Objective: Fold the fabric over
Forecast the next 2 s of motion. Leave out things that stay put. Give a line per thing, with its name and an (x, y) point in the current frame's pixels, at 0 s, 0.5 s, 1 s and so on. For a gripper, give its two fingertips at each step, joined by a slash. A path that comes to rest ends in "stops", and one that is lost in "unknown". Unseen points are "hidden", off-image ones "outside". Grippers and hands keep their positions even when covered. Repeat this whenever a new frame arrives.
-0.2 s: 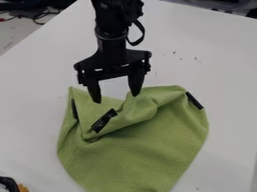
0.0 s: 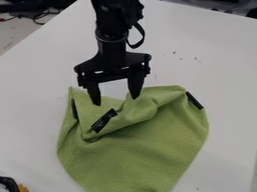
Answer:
black robot gripper: (98, 105)/(135, 98) (80, 110)/(115, 103) (92, 129)/(125, 124) (103, 138)/(132, 133) (110, 143)/(136, 139)

